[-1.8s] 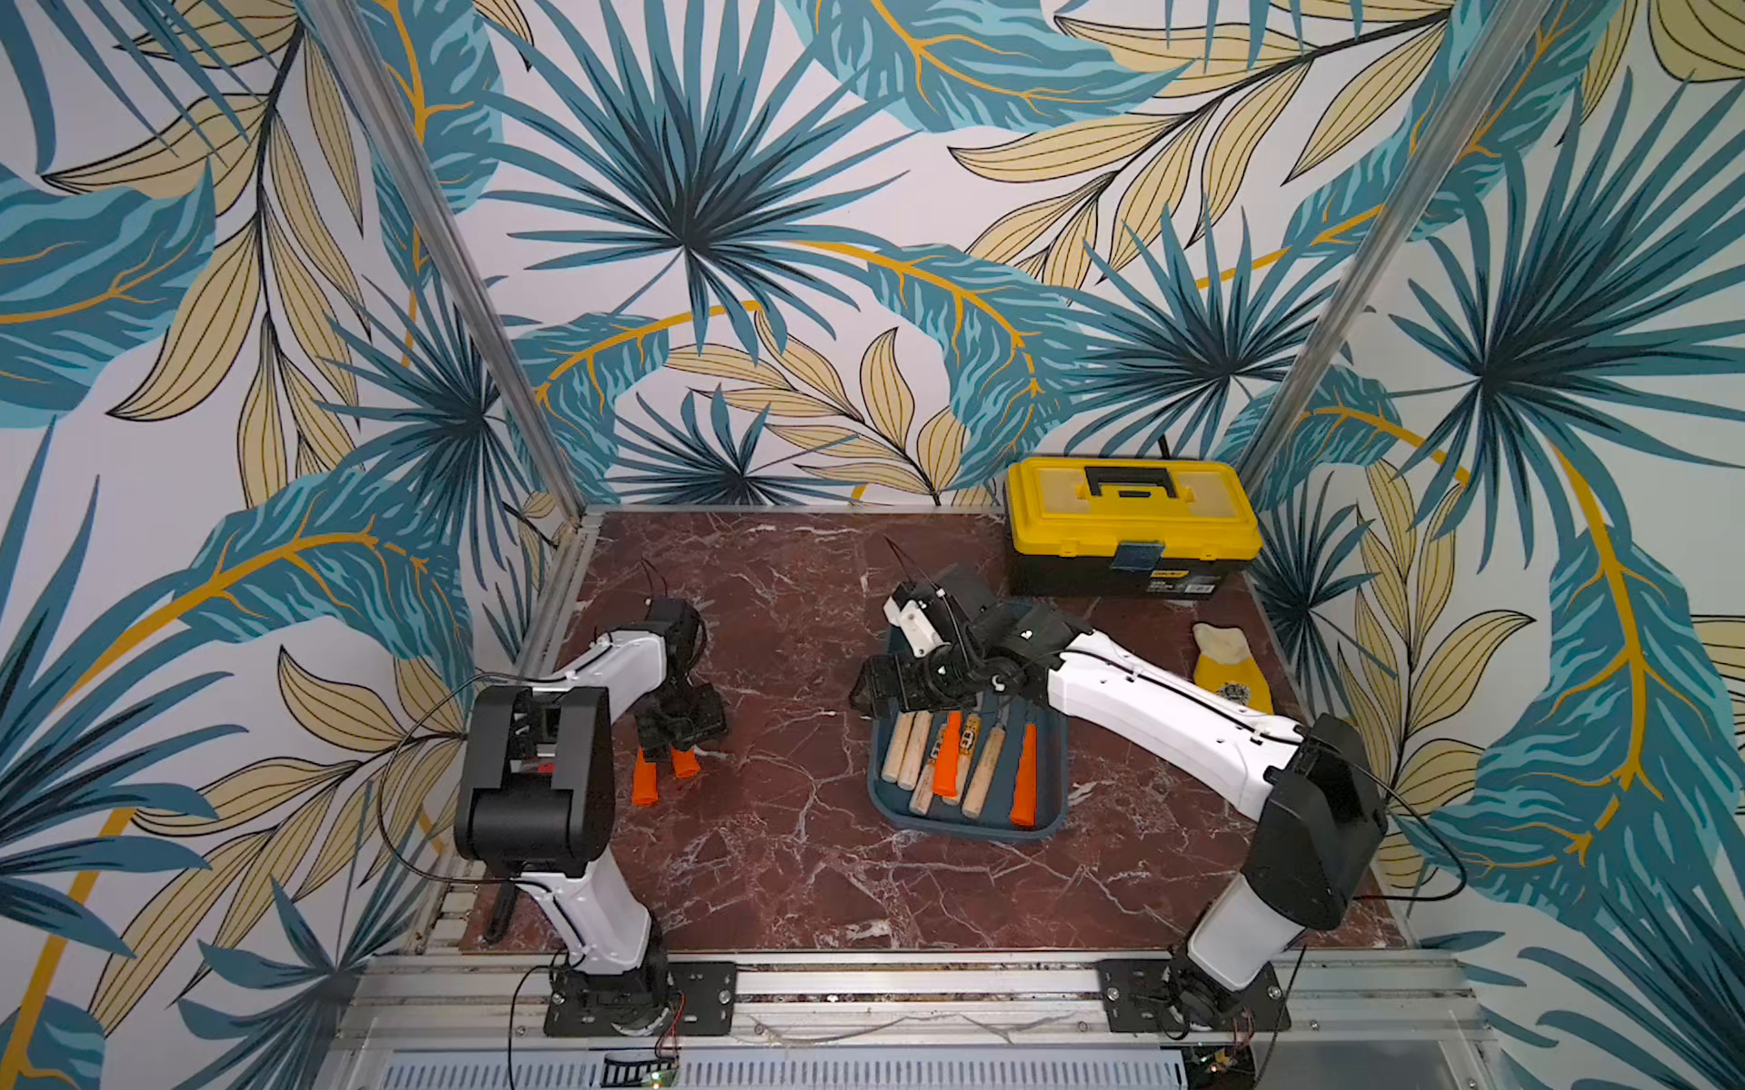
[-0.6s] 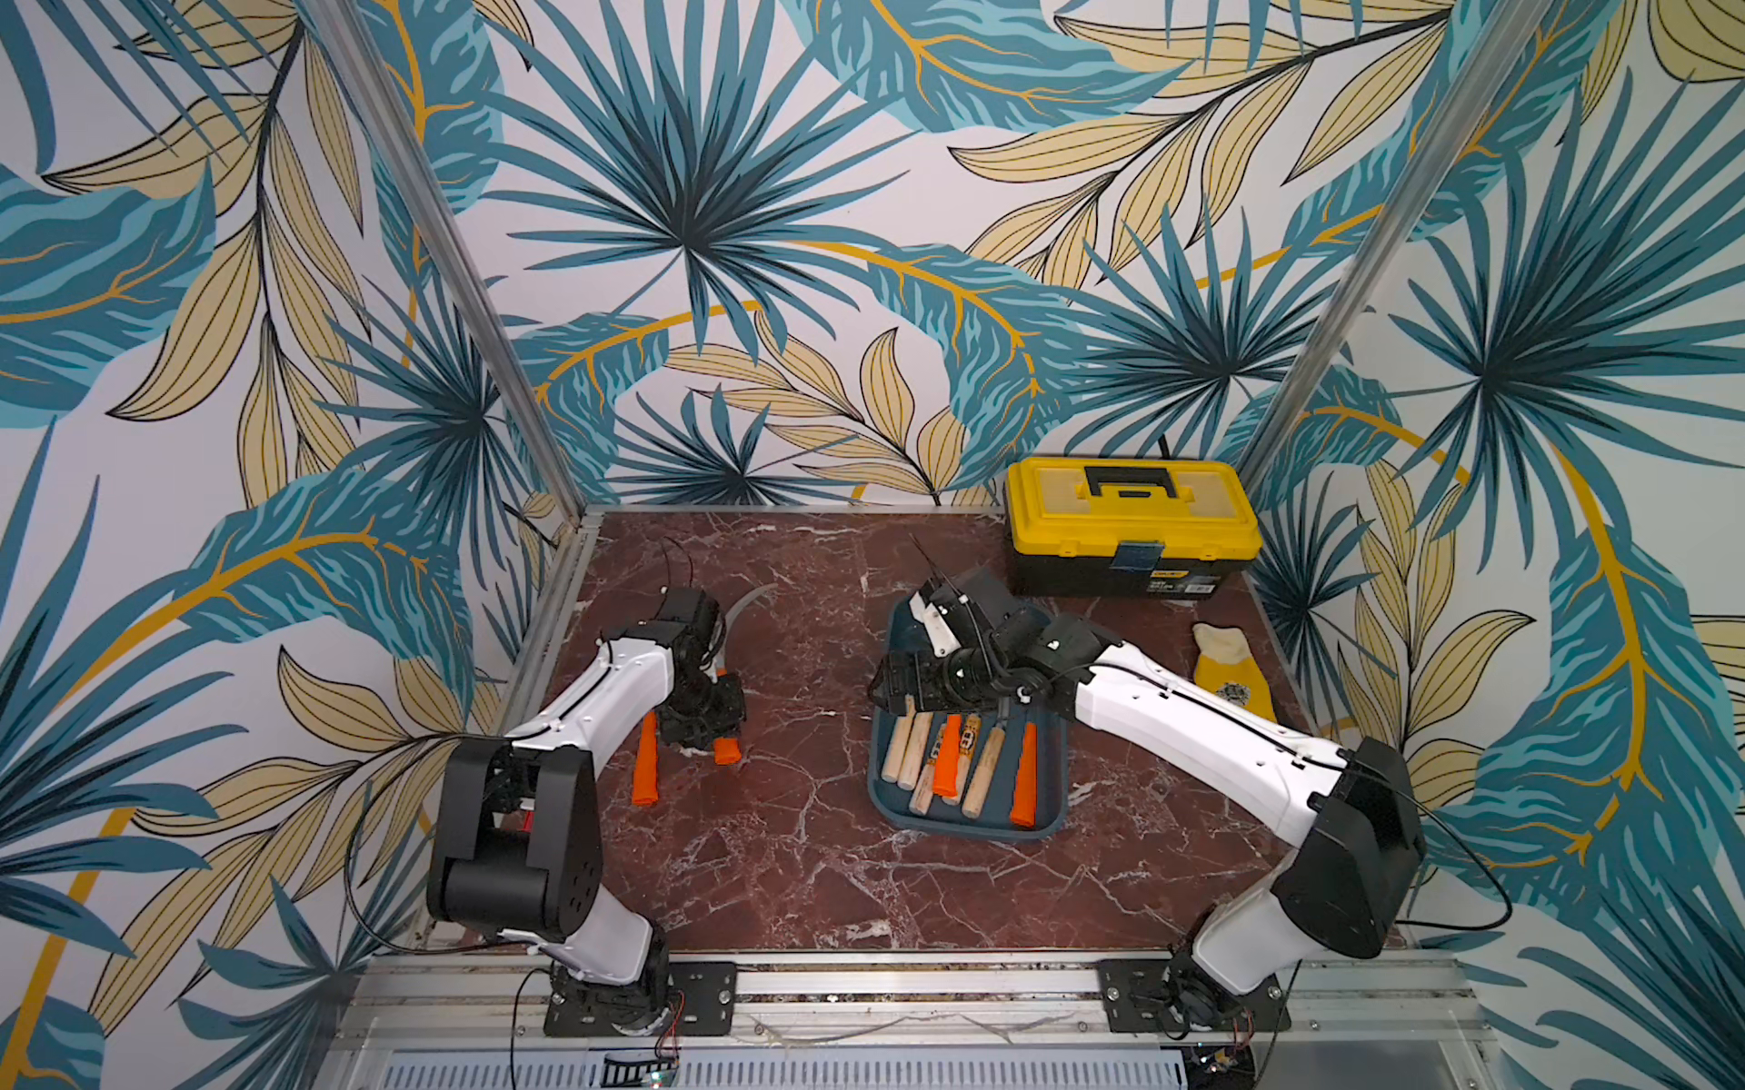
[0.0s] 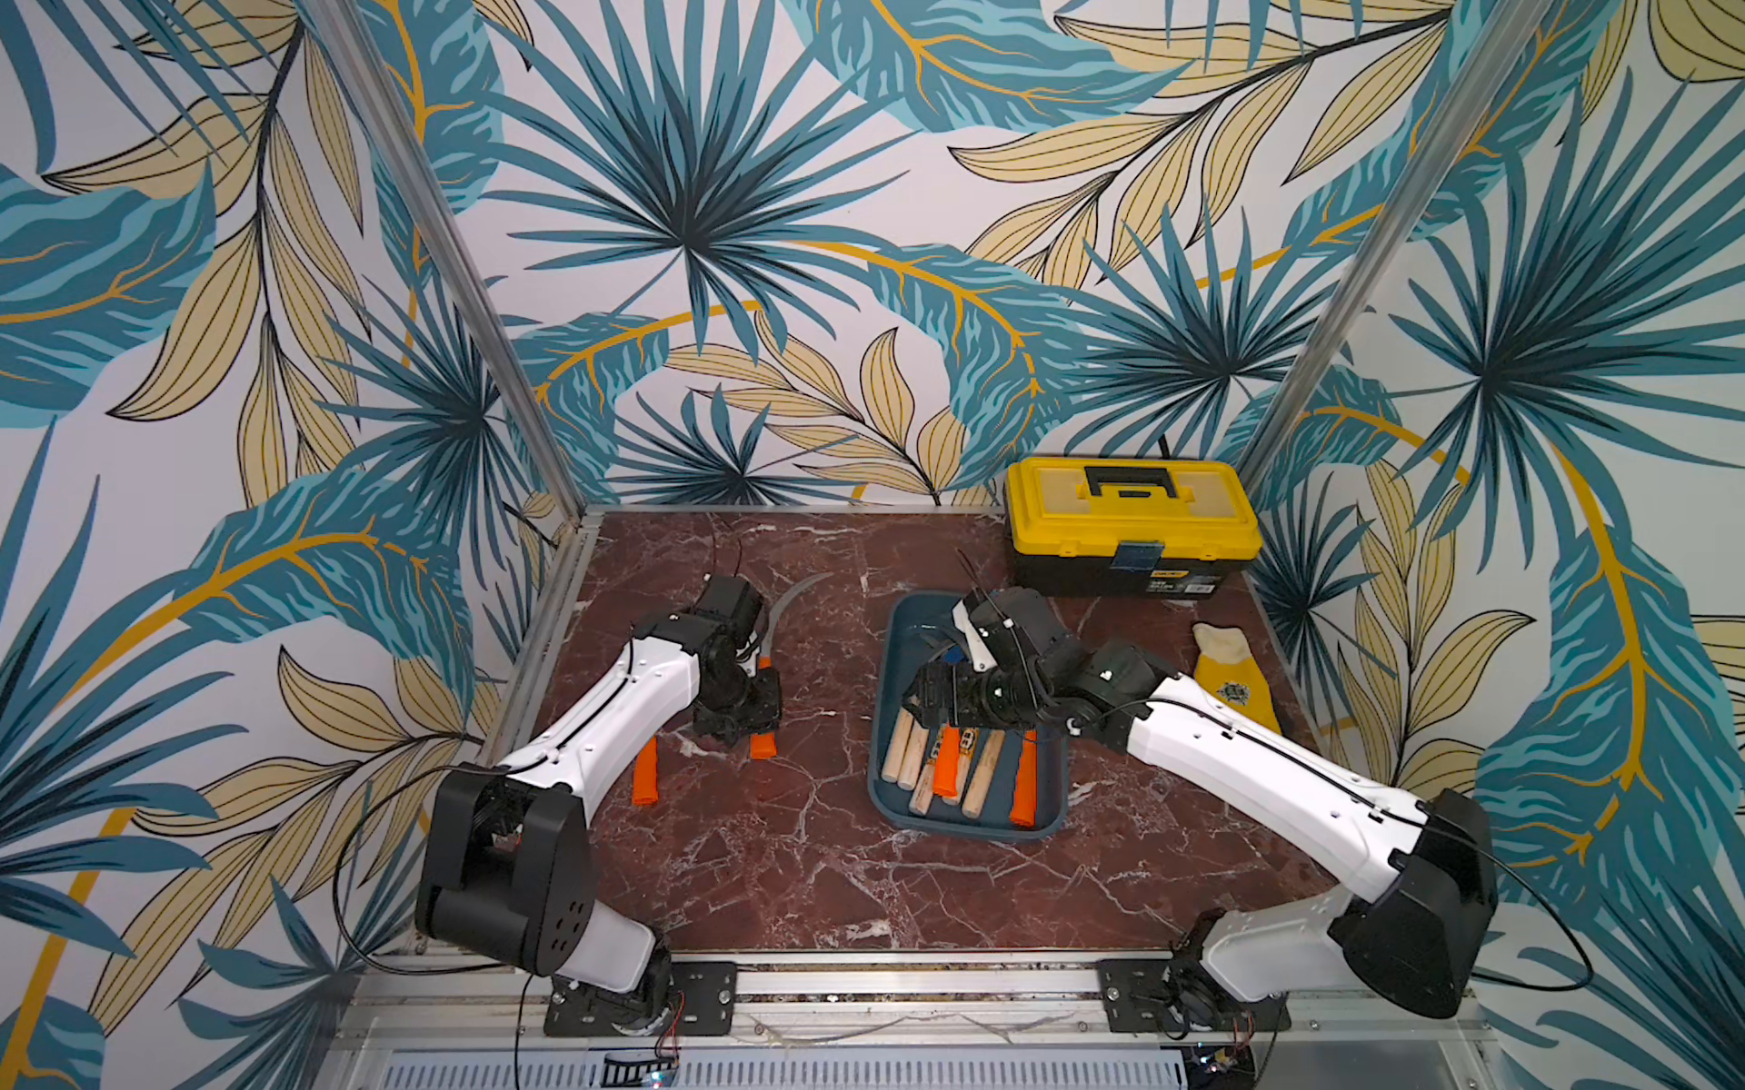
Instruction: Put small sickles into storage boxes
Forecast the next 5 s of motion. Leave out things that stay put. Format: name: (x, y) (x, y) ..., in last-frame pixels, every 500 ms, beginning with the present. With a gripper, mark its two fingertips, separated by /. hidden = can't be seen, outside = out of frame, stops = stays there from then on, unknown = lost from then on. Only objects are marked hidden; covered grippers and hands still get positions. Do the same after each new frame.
orange-handled small sickle: (772, 673) (831, 679) (888, 687) (929, 698) stops
robot's left gripper: (757, 731)/(776, 727) (812, 735)/(831, 733) (859, 749)/(879, 750) (898, 750)/(918, 753) (906, 754)/(925, 757) (906, 744)/(927, 748) (905, 734)/(948, 741) (894, 707)/(964, 716) (841, 711)/(913, 717) (779, 724)/(853, 724) (719, 757)/(794, 747)
robot's right gripper: (905, 700)/(971, 702) (937, 711)/(1005, 715) (981, 723)/(1051, 730) (1013, 738)/(1086, 746) (1024, 741)/(1099, 749) (1016, 743)/(1093, 746) (1012, 738)/(1087, 741) (999, 735)/(1073, 739) (970, 725)/(1041, 731) (920, 742)/(991, 740) (878, 760)/(950, 752)

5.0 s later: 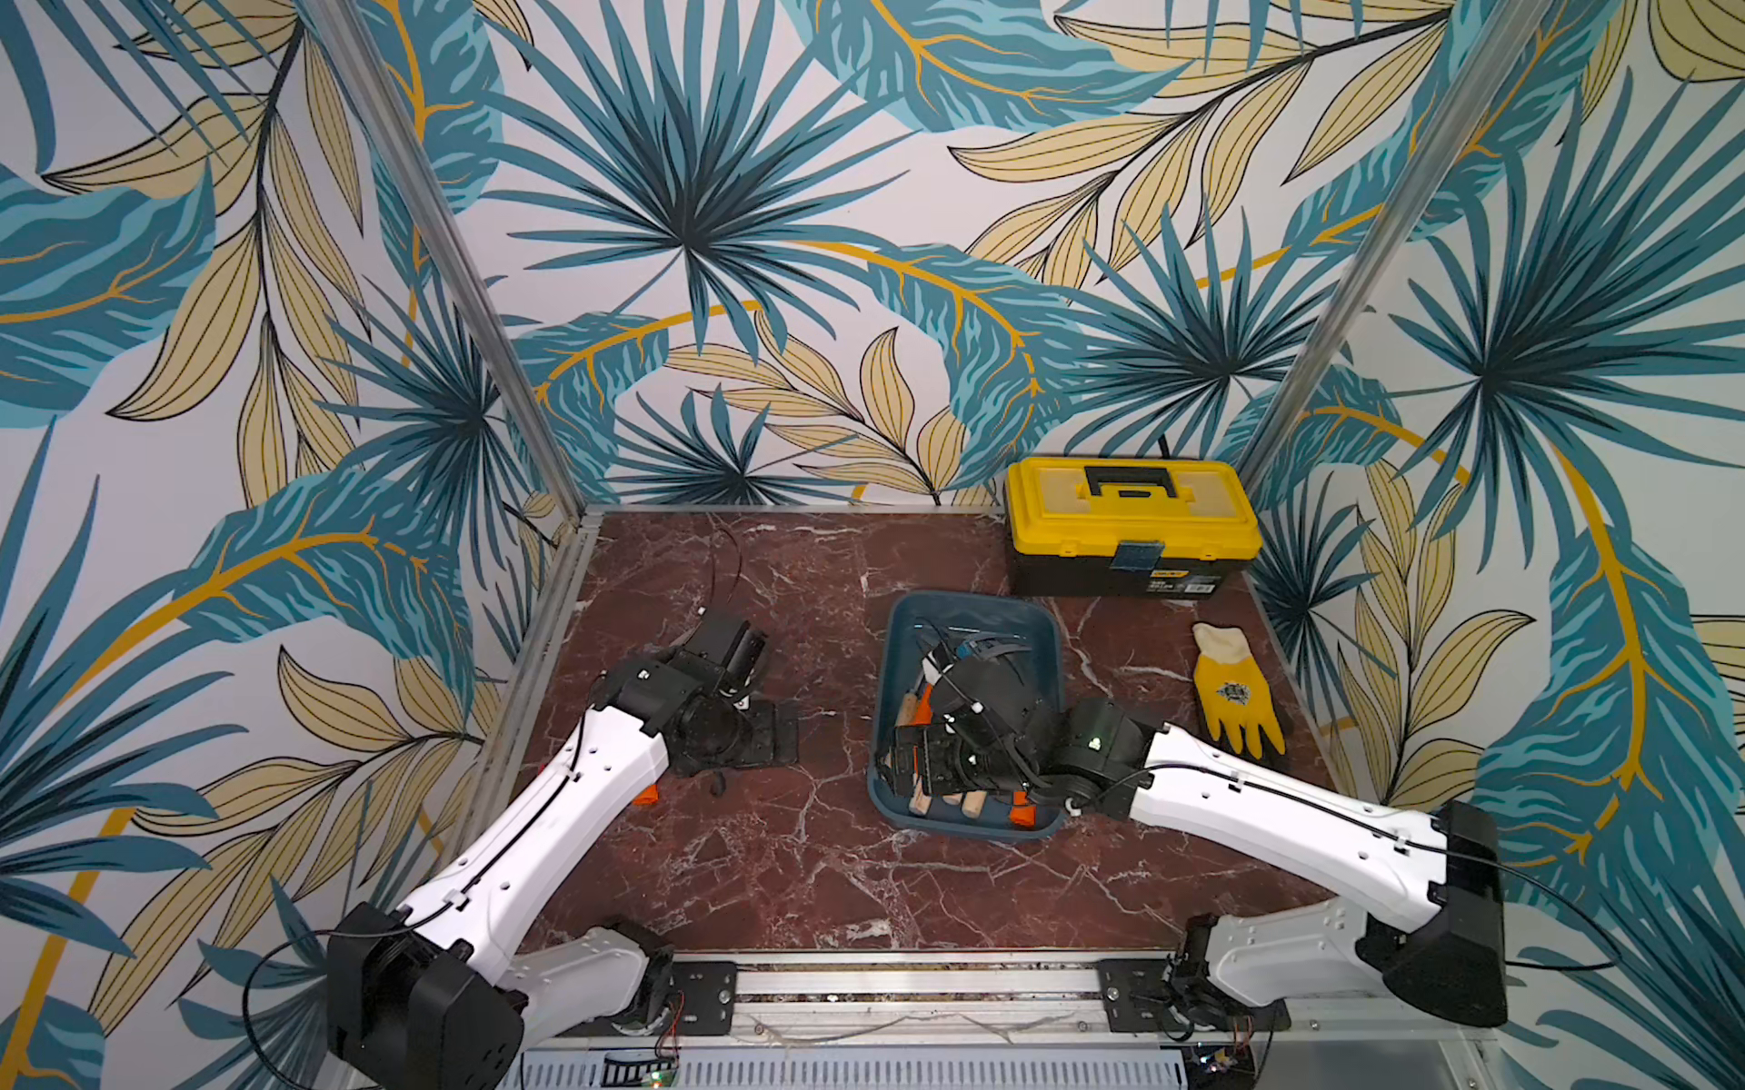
orange-handled small sickle: (654, 722) (654, 722) (654, 722) (654, 722) (658, 722) (678, 722) (697, 717) (712, 716) (740, 713) (771, 707) (804, 707)
robot's left gripper: (719, 757)/(794, 747) (675, 770)/(748, 747) (640, 766)/(708, 732) (627, 753)/(690, 720) (638, 750)/(700, 719) (682, 762)/(739, 740) (711, 782)/(744, 766) (728, 785)/(744, 778) (743, 779)/(760, 773) (763, 768)/(781, 763) (789, 772)/(808, 769)
robot's right gripper: (878, 760)/(950, 752) (831, 771)/(902, 759) (806, 767)/(875, 747) (838, 744)/(904, 733) (851, 729)/(915, 723) (858, 720)/(922, 716) (867, 726)/(931, 721) (884, 732)/(949, 729) (897, 726)/(963, 724) (919, 722)/(987, 723) (948, 728)/(1018, 732)

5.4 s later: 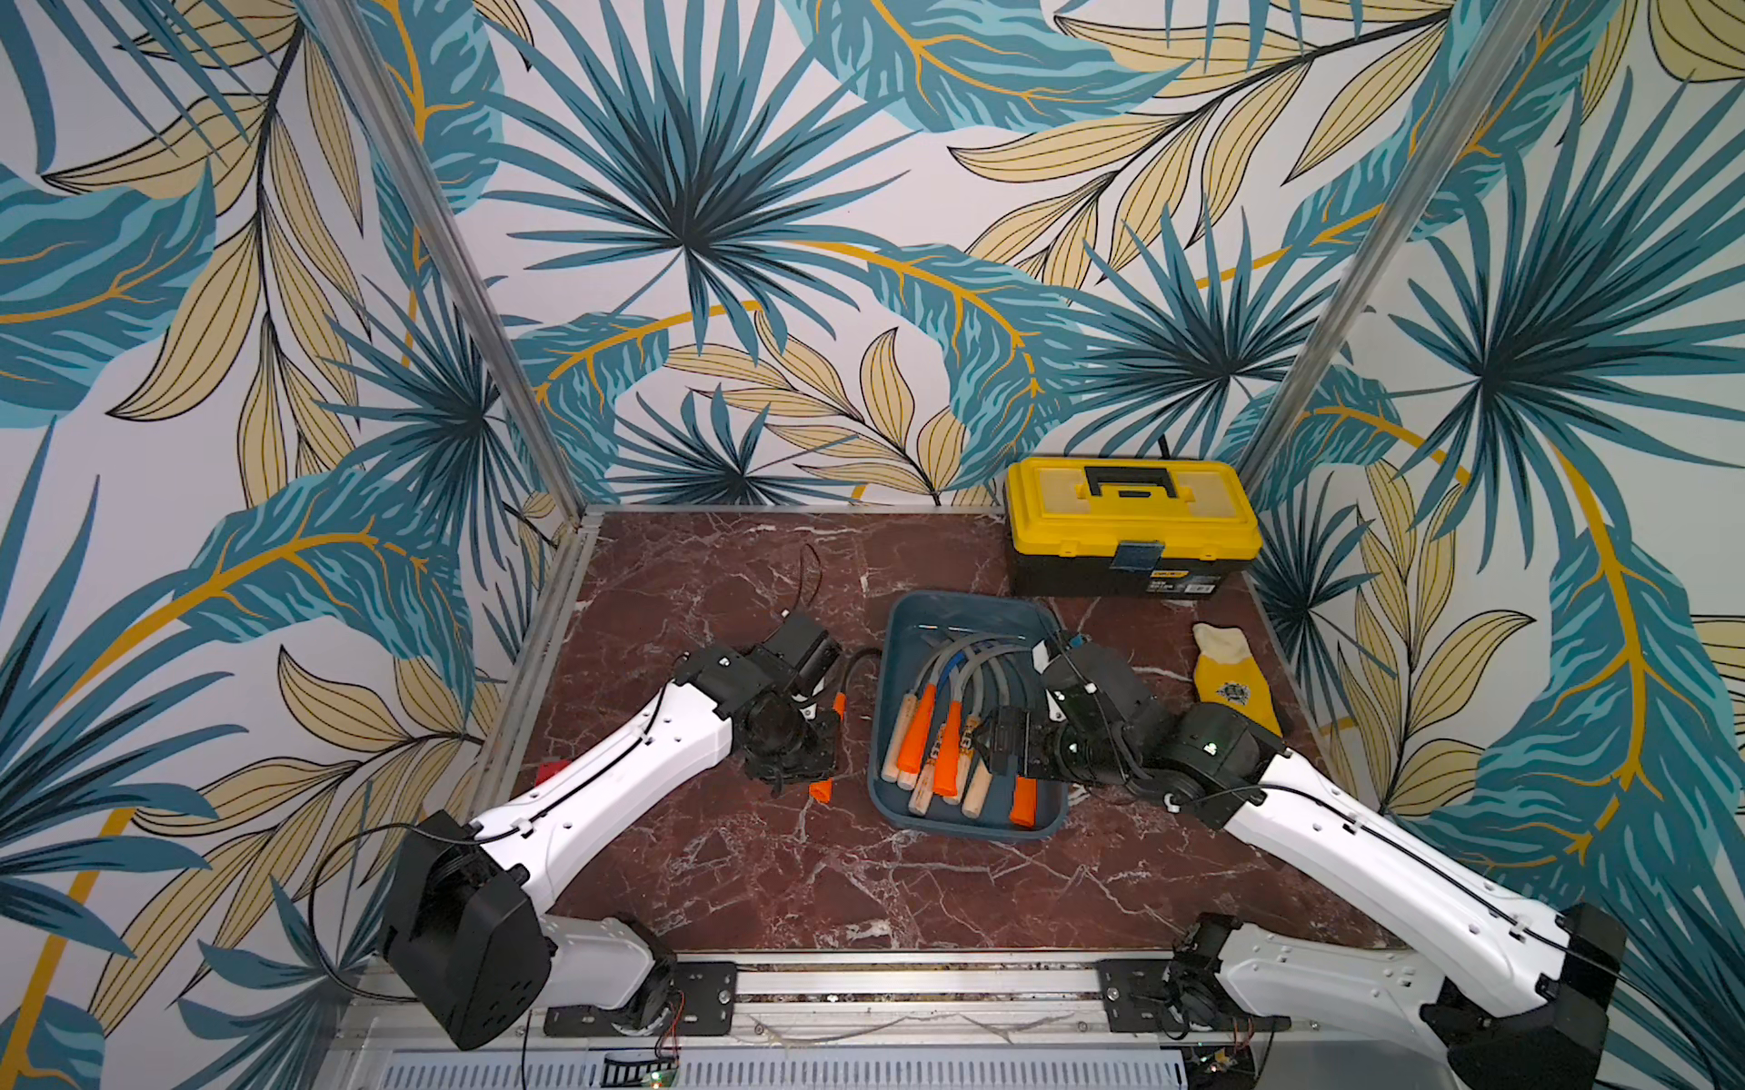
orange-handled small sickle: (837, 722) (832, 717) (832, 710) (832, 704) (833, 695) (833, 683) (833, 669) (841, 652) (851, 654) (836, 701) (812, 804)
robot's left gripper: (816, 772)/(830, 771) (811, 771)/(822, 770) (811, 773)/(822, 773) (810, 769)/(821, 769) (817, 739)/(828, 738) (815, 729)/(826, 729) (813, 709)/(824, 709) (818, 688)/(829, 688) (838, 685)/(850, 686) (824, 678)/(834, 679) (793, 721)/(822, 725)

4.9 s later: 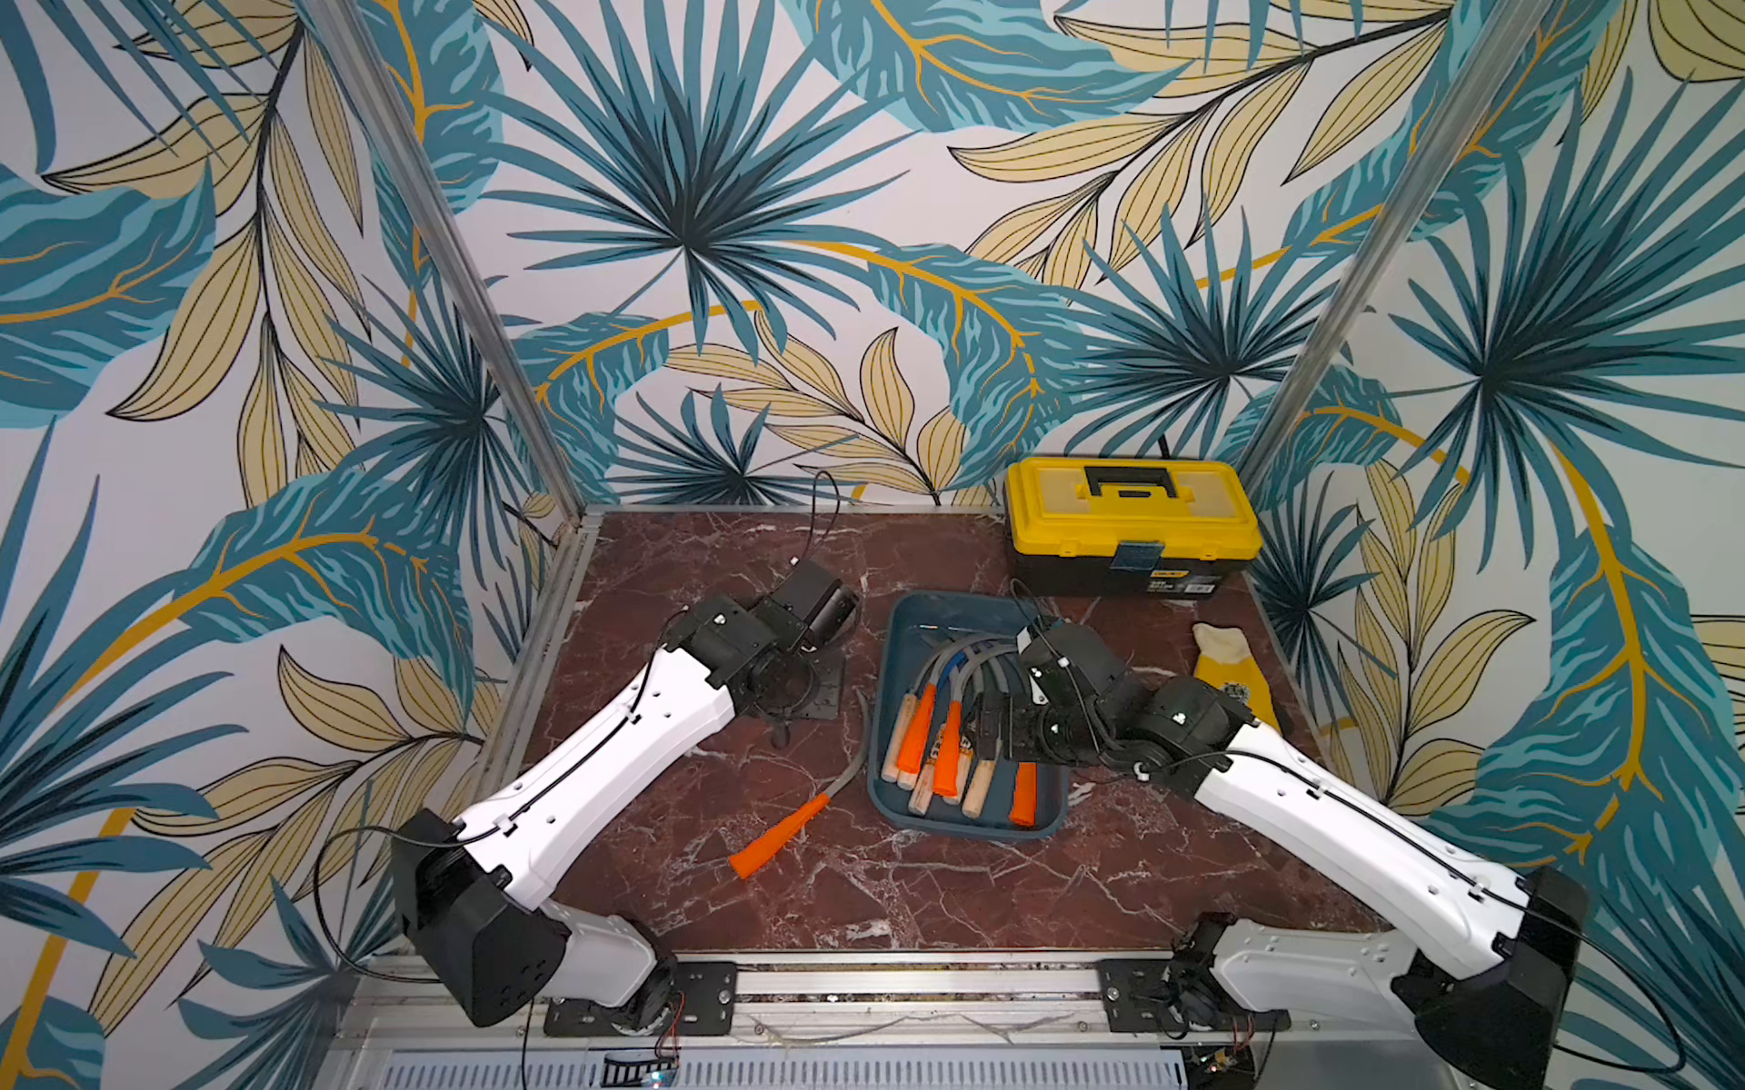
orange-handled small sickle: (812, 804) (812, 804) (810, 802) (812, 792) (823, 749) (825, 749) (822, 758) (821, 749) (821, 733) (819, 748) (819, 758)
robot's left gripper: (811, 699)/(815, 700) (756, 799)/(823, 815) (770, 828)/(832, 838) (788, 801)/(810, 802) (807, 738)/(824, 739) (805, 784)/(852, 785) (807, 814)/(831, 814) (809, 807)/(827, 807) (808, 776)/(821, 776) (803, 788)/(814, 789) (802, 799)/(812, 800)

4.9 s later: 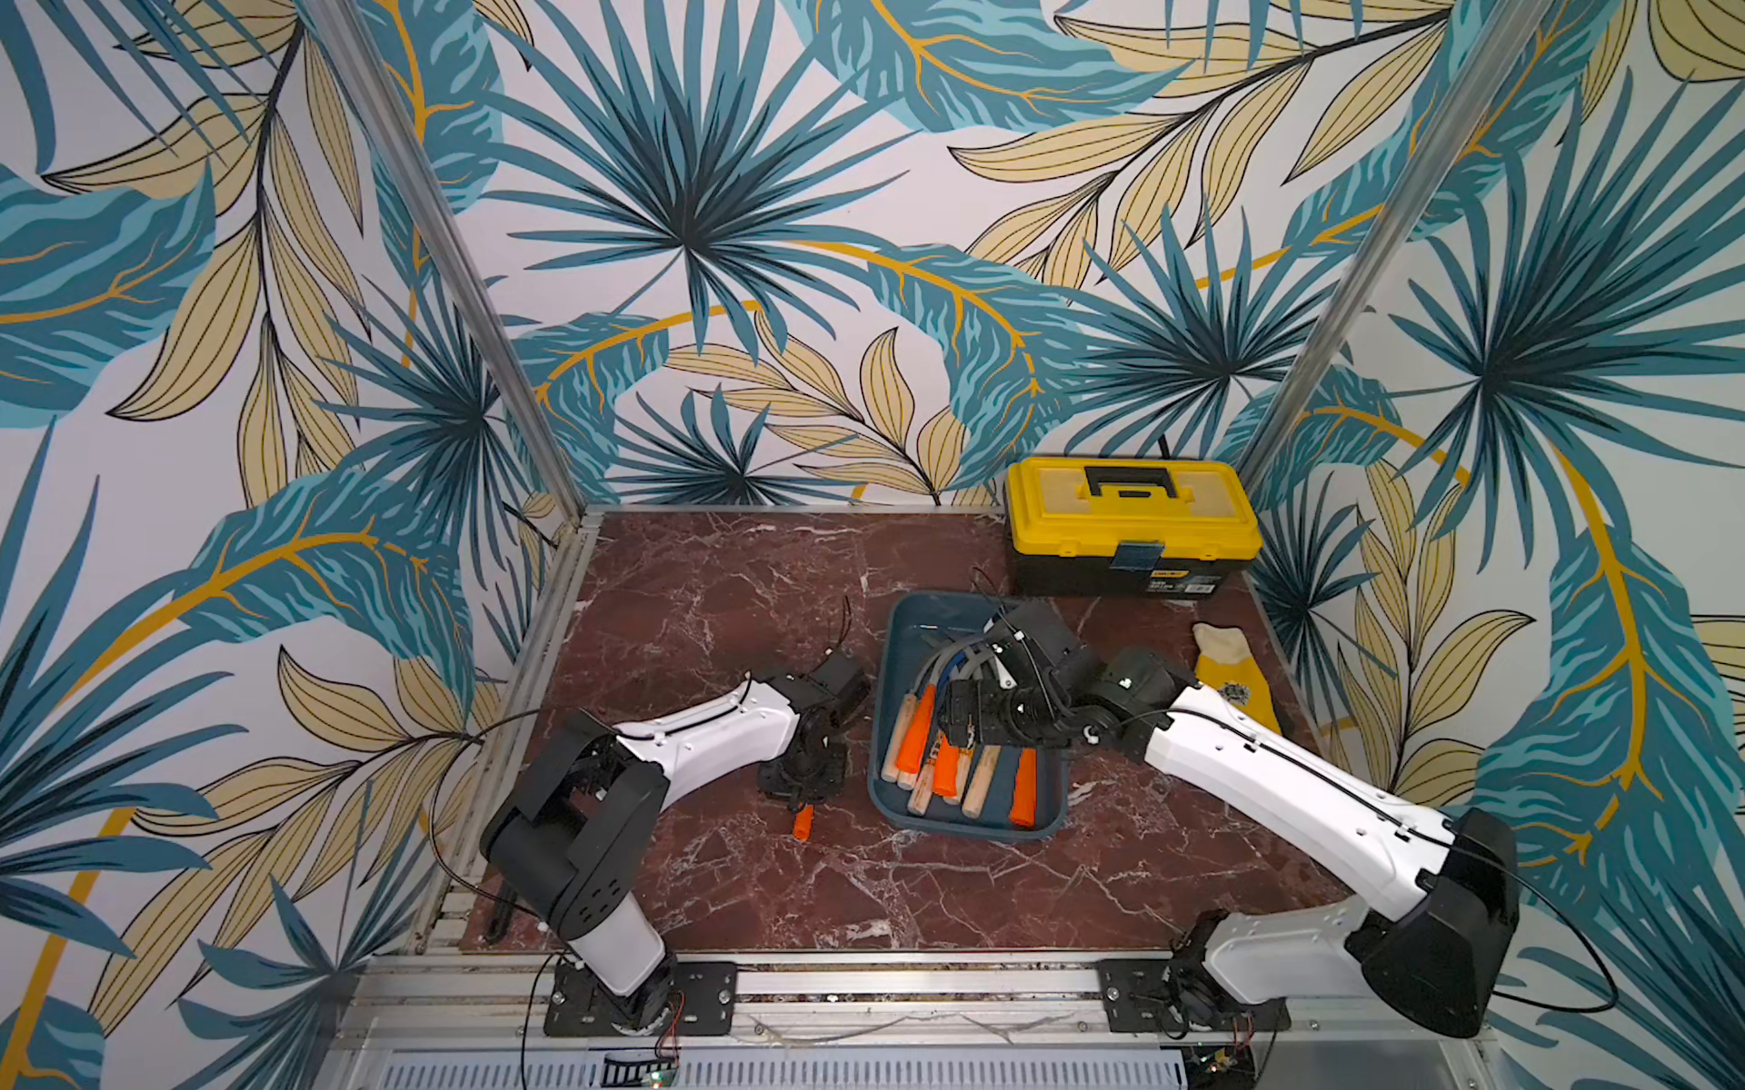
orange-handled small sickle: (818, 758) (823, 758) (825, 741) (837, 726) (892, 720) (943, 723) (985, 731) (999, 735) stops
robot's left gripper: (802, 797)/(813, 798) (809, 801)/(815, 801) (799, 802)/(809, 803) (822, 754)/(833, 754) (888, 743)/(898, 744) (943, 771)/(953, 771) (995, 773)/(1004, 773) (995, 778)/(1022, 776) (932, 717)/(994, 710) (792, 704)/(857, 698) (667, 697)/(733, 674)
robot's right gripper: (940, 719)/(1011, 722) (941, 720)/(1012, 723) (943, 720)/(1015, 722) (952, 711)/(1025, 712) (989, 702)/(1065, 703) (1012, 702)/(1089, 704) (1023, 707)/(1101, 710) (1029, 713)/(1108, 716) (1036, 707)/(1115, 711) (1076, 684)/(1158, 688) (1142, 669)/(1219, 689)

